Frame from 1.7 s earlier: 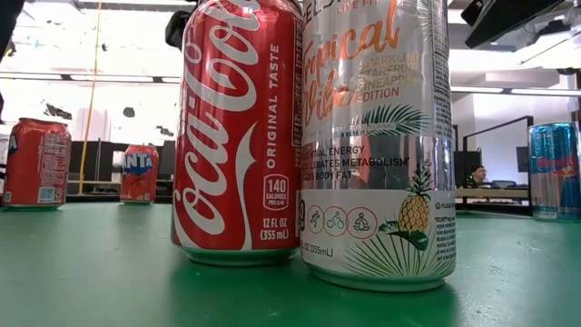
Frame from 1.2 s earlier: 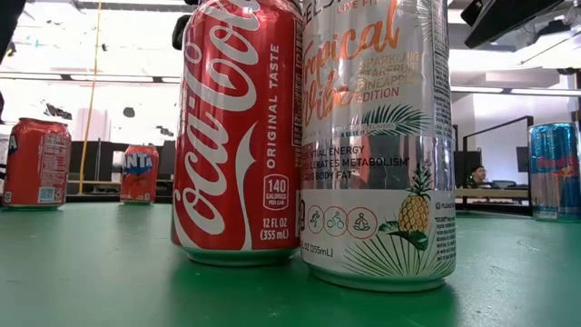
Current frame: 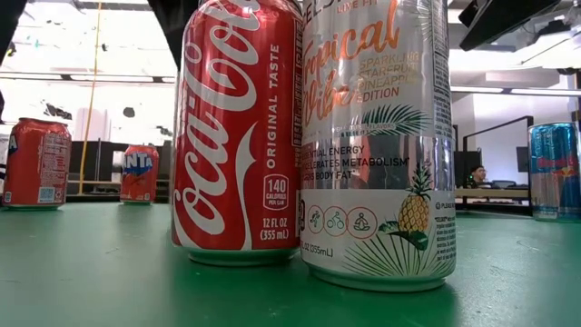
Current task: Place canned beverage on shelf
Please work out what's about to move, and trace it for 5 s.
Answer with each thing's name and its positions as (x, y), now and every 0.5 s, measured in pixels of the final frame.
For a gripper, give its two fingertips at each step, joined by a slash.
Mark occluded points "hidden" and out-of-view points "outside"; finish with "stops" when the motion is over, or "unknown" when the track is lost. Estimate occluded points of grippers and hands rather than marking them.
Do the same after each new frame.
white Celsius can: (199, 143) (189, 142) (179, 142) (175, 142) (175, 142) (175, 142) hidden hidden hidden hidden hidden
robot's left gripper: (228, 94)/(192, 80) (248, 85)/(208, 64) (207, 59)/(212, 27) (201, 91)/(200, 75) (192, 108)/(189, 98) (186, 126)/(178, 120) (229, 107)/(230, 97) (303, 95)/(312, 78) (325, 133)/(333, 125) (318, 141)/(324, 133) (325, 125)/(335, 110)
robot's right gripper: (467, 47)/(466, 49) (467, 47)/(466, 49) (468, 47)/(467, 48) (475, 43)/(473, 45) (475, 43)/(473, 44) (472, 44)/(470, 46) (472, 44)/(470, 45) (443, 32)/(442, 33) (429, 50)/(428, 50) stops

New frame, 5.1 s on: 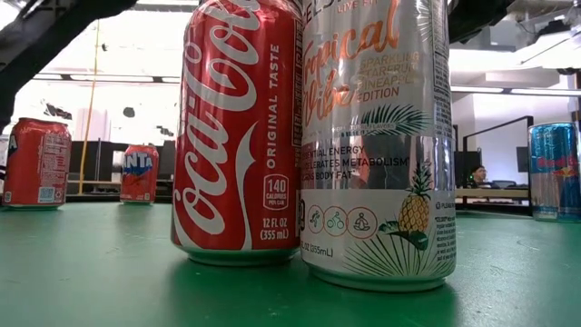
robot's left gripper: (315, 115)/(323, 98) (275, 13)/outside outside (167, 41)/(155, 7) (165, 78)/(142, 46) (162, 101)/(142, 73) (158, 121)/(145, 99) (153, 135)/(144, 121) stops
robot's right gripper: (427, 48)/(427, 49) (416, 40)/(415, 42) (391, 29)/(387, 43) (368, 27)/(364, 45) (360, 60)/(357, 74) (360, 70)/(358, 84) (354, 62)/(352, 75) (355, 64)/(354, 79) (355, 85)/(355, 100) (353, 107)/(355, 116) (361, 96)/(360, 106)

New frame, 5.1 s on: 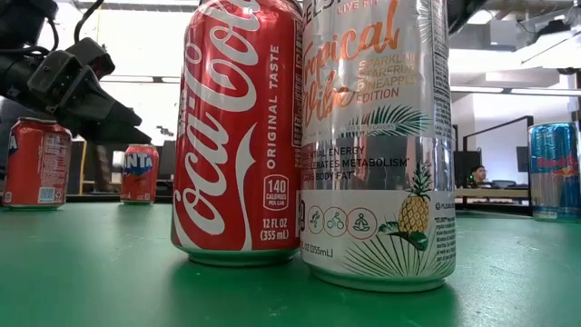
robot's right gripper: (369, 79)/(366, 91) (405, 61)/(407, 71) (414, 91)/(422, 93) (428, 117)/(439, 116) (421, 115)/(433, 116) (425, 126)/(435, 127) (425, 127)/(436, 127) (426, 128)/(437, 128) (424, 127)/(437, 126) (421, 103)/(434, 102) (430, 112)/(432, 112)

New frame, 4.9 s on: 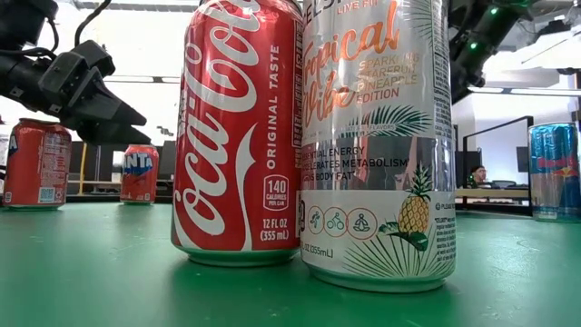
robot's left gripper: (151, 137)/(147, 124) (152, 137)/(147, 123) (152, 137)/(147, 123) (152, 137)/(147, 123) (151, 138)/(146, 124) (149, 141)/(157, 108) (168, 73)/(160, 21) (127, 55)/(133, 22) (87, 82)/(83, 83) (61, 91)/(62, 90) (37, 112)/(34, 119)
robot's right gripper: (430, 112)/(436, 113) (437, 123)/(437, 123) (438, 131)/(438, 131) (442, 131)/(442, 131) (455, 129)/(455, 129) (434, 70)/(434, 70) (442, 53)/(441, 54) (419, 46)/(419, 47) (425, 61)/(425, 62) stops

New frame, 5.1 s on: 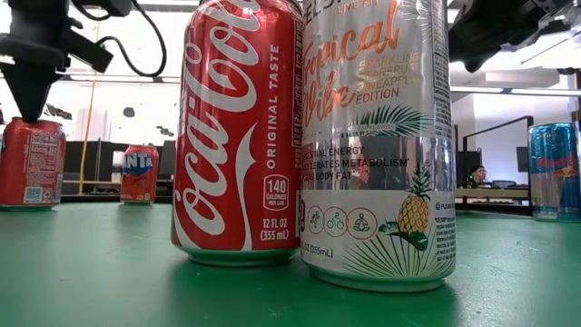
orange Fanta can: (31, 163) (31, 163) (30, 164) (82, 134) (180, 84) hidden hidden hidden hidden hidden hidden
robot's left gripper: (38, 114)/(34, 121) (52, 129)/(52, 133) (37, 145)/(30, 153) (81, 119)/(85, 112) (201, 87)/(209, 68) (256, 129)/(271, 123) (260, 140)/(276, 130) (270, 103)/(283, 92) outside (187, 9)/outside (166, 53)/(134, 13)
robot's right gripper: (428, 63)/(428, 63) (430, 63)/(430, 64) (432, 66)/(432, 67) (424, 71)/(423, 72) (423, 74)/(423, 74) (435, 68)/(434, 69) (435, 69)/(435, 70) (435, 69)/(434, 70) (384, 9)/(384, 10) (314, 11)/(315, 16) (294, 16)/(304, 42)

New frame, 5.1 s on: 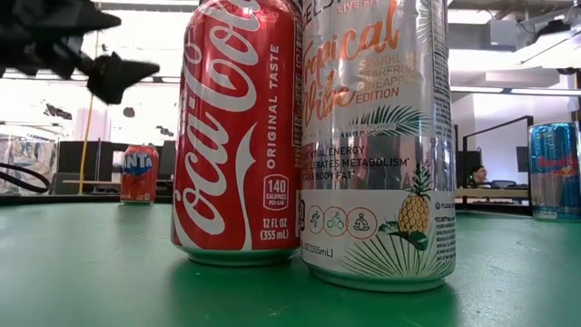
robot's left gripper: (160, 66)/(126, 27) (151, 115)/(124, 87) (145, 133)/(119, 110) (138, 152)/(111, 137) stops
robot's right gripper: (282, 20)/(295, 49) (254, 69)/(280, 92) (243, 95)/(275, 112) (250, 112)/(280, 125) (256, 110)/(279, 120) (324, 71)/(333, 82) (337, 84)/(337, 93) (330, 110)/(330, 118) (325, 112)/(325, 119) (327, 120)/(329, 126) (328, 108)/(331, 115)

